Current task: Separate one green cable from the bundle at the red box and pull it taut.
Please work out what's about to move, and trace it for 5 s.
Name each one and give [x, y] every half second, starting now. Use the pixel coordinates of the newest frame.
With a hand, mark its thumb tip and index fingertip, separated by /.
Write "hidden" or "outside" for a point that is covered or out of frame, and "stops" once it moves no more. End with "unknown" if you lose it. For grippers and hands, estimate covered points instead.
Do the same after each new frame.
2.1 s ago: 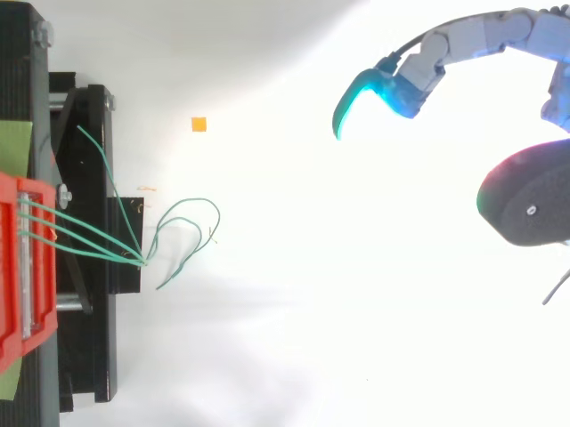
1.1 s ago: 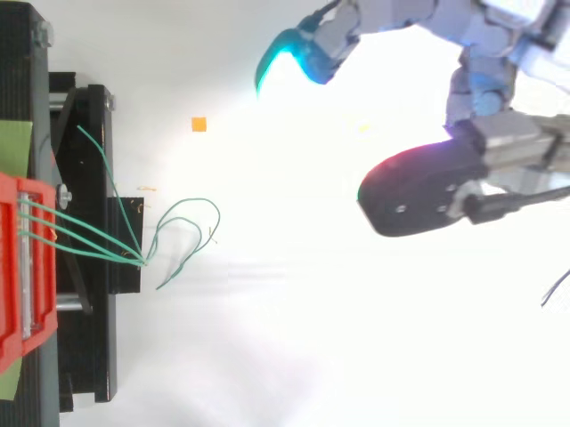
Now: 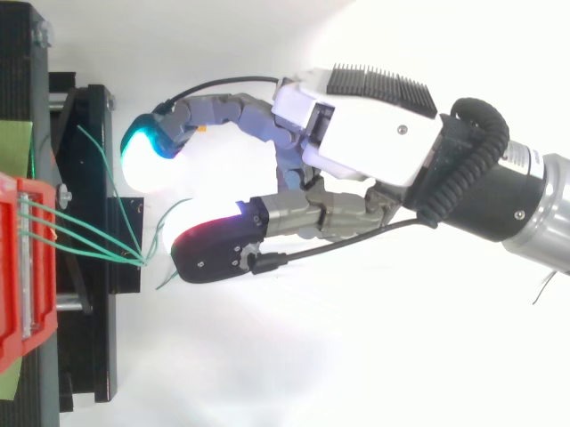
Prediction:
green cable: [134, 242] [134, 242] [134, 248] [134, 248] [135, 250] [139, 271] [145, 298] [149, 321] [153, 333] [158, 345] [162, 351]
green cable: [98, 211] [98, 211] [100, 215] [100, 215] [101, 217] [105, 237] [113, 263] [122, 288] [127, 301] [132, 314] [141, 320]
green cable: [125, 246] [125, 246] [125, 251] [124, 251] [125, 252] [130, 272] [138, 295] [144, 317] [148, 329] [156, 345] [162, 349]
robot hand with glowing fingertips: [166, 240]/[139, 189] [155, 278]/[131, 223] [149, 316]/[124, 252] [141, 339]/[116, 265] [133, 350]/[107, 270] [135, 379]/[102, 296] [145, 408]/[108, 325] [157, 425]/[119, 354] [165, 425]/[130, 373] [171, 422]/[146, 393] [175, 413]/[165, 405]

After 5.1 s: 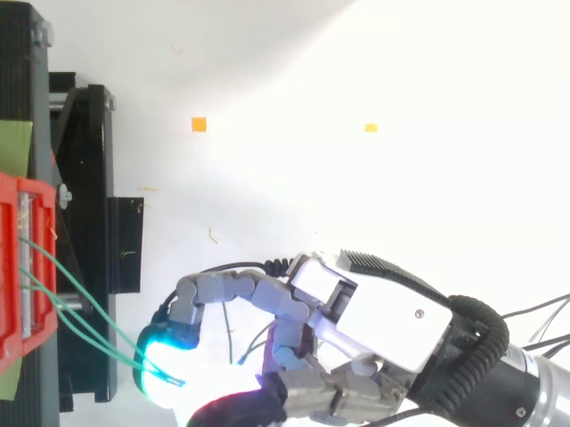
green cable: [163, 351] [164, 350] [164, 349] [164, 348] [166, 347] [167, 348] [168, 349] [174, 352] [178, 347] [183, 342] [189, 331]
green cable: [142, 320] [143, 319] [144, 319] [143, 319] [146, 318] [149, 318] [147, 320] [154, 326] [159, 321] [163, 316] [170, 309]
green cable: [163, 349] [165, 349] [163, 347] [162, 345] [165, 344] [168, 346] [167, 346] [174, 350] [179, 343] [184, 336] [191, 323]
robot hand with glowing fingertips: [175, 411]/[169, 407] [171, 410]/[171, 406] [162, 417]/[173, 404] [165, 419]/[176, 403] [168, 414]/[179, 402] [167, 413]/[180, 403] [170, 415]/[183, 405] [184, 424]/[197, 412] [190, 416]/[204, 404] [195, 408]/[212, 397] [207, 397]/[224, 384]

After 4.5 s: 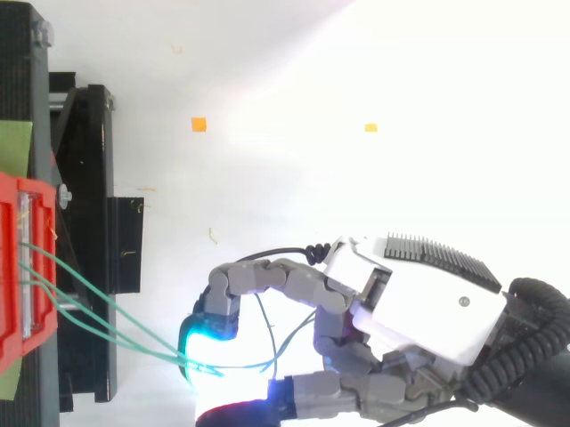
green cable: [183, 342] [189, 331] [192, 325] [192, 324] [193, 323] [193, 322] stops
green cable: [163, 316] [170, 309] [174, 304] [173, 303] stops
green cable: [184, 336] [191, 323] [195, 315] stops
robot hand with glowing fingertips: [195, 408]/[212, 397] [207, 397]/[224, 384] [214, 388]/[232, 377] [213, 380]/[231, 378] [214, 378]/[230, 377] [217, 392]/[232, 375] [220, 377]/[232, 373] [216, 368]/[232, 372] [216, 384]/[232, 372] [221, 401]/[232, 373] [221, 386]/[232, 372]

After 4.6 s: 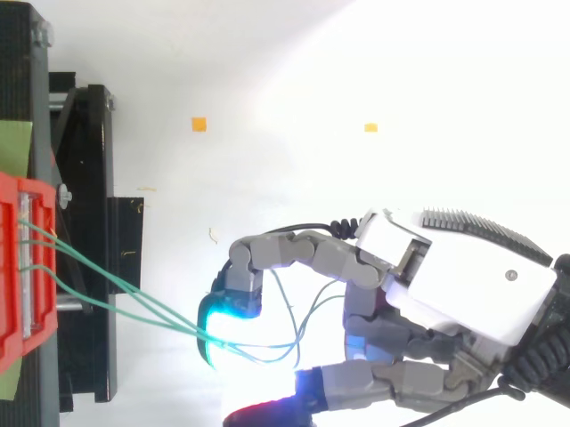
green cable: [175, 301] [175, 298] [174, 295] [174, 293] [176, 295] [176, 297] [175, 298] [181, 295] [185, 294] [181, 296] [176, 296]
robot hand with glowing fingertips: [222, 404]/[232, 374] [221, 381]/[232, 372] [219, 359]/[233, 370] [218, 346]/[234, 369] [216, 370]/[234, 368] [215, 378]/[234, 369] [217, 397]/[234, 369] [216, 381]/[234, 369] [214, 369]/[234, 368] [220, 389]/[234, 368] [223, 383]/[232, 368]

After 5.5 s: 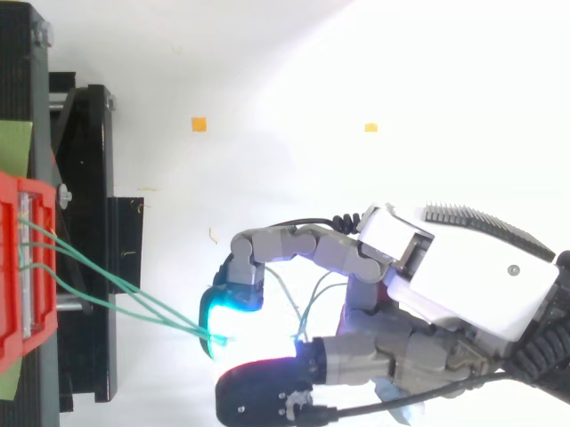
green cable: [194, 314] [195, 314] [193, 314] [193, 313] [195, 316] [198, 320] [199, 322] [198, 325] [197, 325] [196, 319] [197, 317]
green cable: [176, 294] [180, 296] [174, 296] [174, 292] [179, 295] [186, 298] [188, 300] [186, 302] [173, 306] [137, 305] [87, 293]
green cable: [197, 308] [199, 310] [195, 308] [195, 306] [198, 309] [202, 313] [203, 314] [201, 318] [190, 326] [153, 331] [92, 324]
robot hand with glowing fingertips: [215, 365]/[233, 367] [215, 376]/[233, 366] [230, 409]/[233, 367] [219, 348]/[233, 367] [215, 348]/[233, 368] [214, 365]/[234, 368] [214, 373]/[234, 368] [215, 379]/[234, 369] [218, 387]/[235, 369] [223, 394]/[238, 368] [228, 399]/[242, 368]

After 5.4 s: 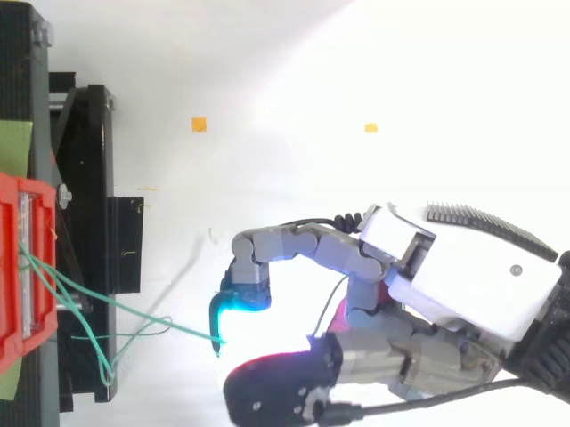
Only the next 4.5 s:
green cable: [199, 316] [199, 316] [199, 317] [199, 317] [199, 317] [200, 318] [206, 321] [219, 327] [226, 308] [248, 299]
green cable: [110, 307] [114, 301] [119, 295] [118, 290] [108, 289] [103, 288] [109, 290] [103, 292] [100, 293] [101, 299]
green cable: [100, 326] [101, 324] [102, 322] [102, 320] [102, 320] [103, 320] [104, 319] [111, 320] [130, 311] [124, 314]
robot hand with glowing fingertips: [220, 368]/[243, 369] [219, 376]/[243, 370] [217, 384]/[243, 370] [216, 386]/[243, 370] [215, 379]/[243, 370] [216, 373]/[244, 370] [234, 371]/[261, 370] [272, 372]/[296, 372] [301, 359]/[322, 358] [357, 339]/[373, 343]

